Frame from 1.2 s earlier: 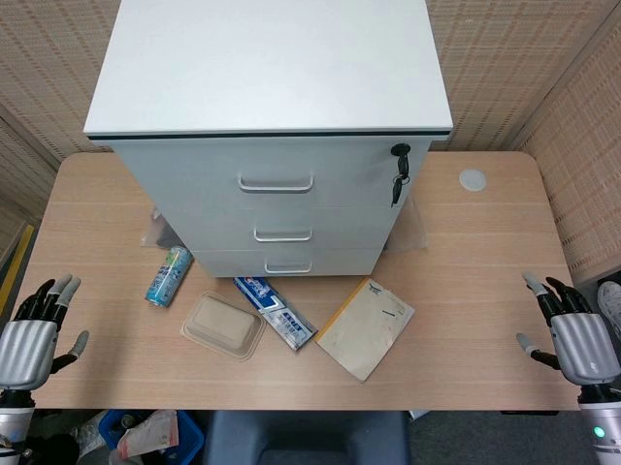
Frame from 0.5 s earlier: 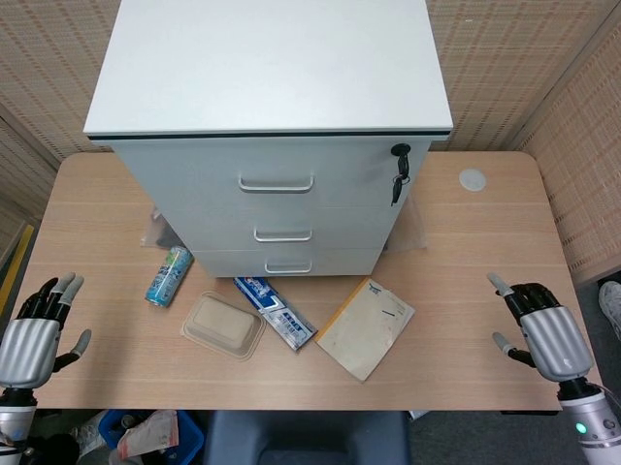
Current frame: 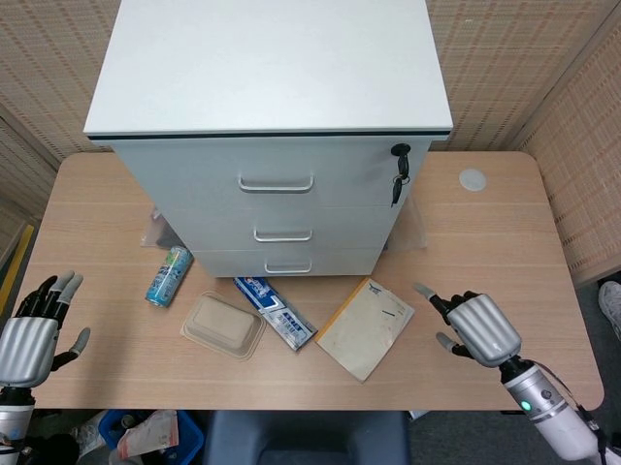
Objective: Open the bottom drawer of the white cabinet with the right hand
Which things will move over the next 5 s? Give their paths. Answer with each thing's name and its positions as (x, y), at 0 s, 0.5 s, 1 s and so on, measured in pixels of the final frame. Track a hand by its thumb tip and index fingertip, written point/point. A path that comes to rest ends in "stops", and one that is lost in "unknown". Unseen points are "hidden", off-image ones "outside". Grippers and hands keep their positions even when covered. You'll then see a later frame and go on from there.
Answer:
white cabinet drawer: (287, 263) (287, 263) (287, 263) (287, 263) (287, 263) (287, 263) (287, 266) (287, 273) (287, 283) (287, 293) (287, 297)
right robot hand: (439, 335)/(415, 285) (379, 312)/(352, 282) (348, 305)/(319, 280) (339, 300)/(306, 276) (331, 298)/(297, 271) (325, 296)/(291, 269) (324, 301)/(291, 274) (327, 317)/(293, 290) (331, 338)/(296, 313) (336, 356)/(297, 335) (338, 367)/(295, 348)

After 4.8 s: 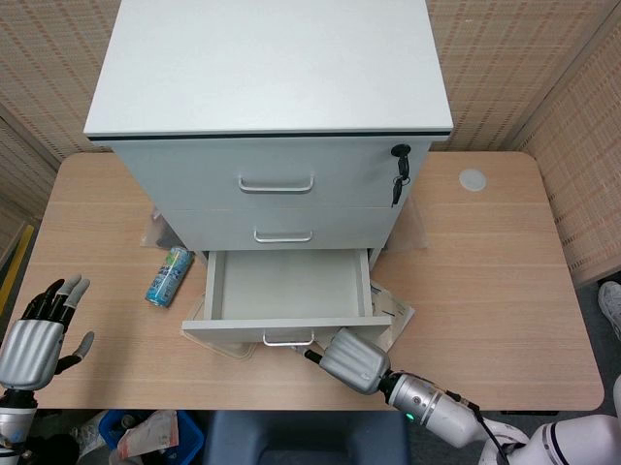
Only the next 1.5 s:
right robot hand: (338, 366)/(296, 348) (338, 369)/(294, 348) (413, 355)/(374, 316) (468, 342)/(437, 295)

